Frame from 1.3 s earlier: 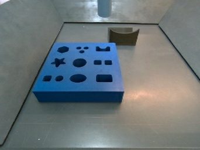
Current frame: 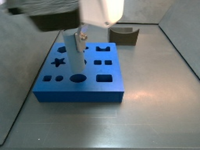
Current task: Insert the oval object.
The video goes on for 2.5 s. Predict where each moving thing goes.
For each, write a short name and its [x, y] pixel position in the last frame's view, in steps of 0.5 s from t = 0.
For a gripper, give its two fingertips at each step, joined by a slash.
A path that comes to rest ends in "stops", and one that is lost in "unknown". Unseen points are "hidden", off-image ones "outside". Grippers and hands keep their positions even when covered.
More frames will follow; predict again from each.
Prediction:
light blue oval peg: [74, 50] [72, 51] [74, 54] [78, 59] [74, 63] [69, 65]
blue board with shaped holes: [80, 71] [80, 71] [80, 71] [80, 71] [78, 72] [76, 73]
robot gripper: [82, 51]/[68, 44] [78, 53]/[67, 43] [77, 57]/[71, 46] [77, 63]/[77, 51] [73, 69]/[75, 56] [67, 72]/[70, 59]

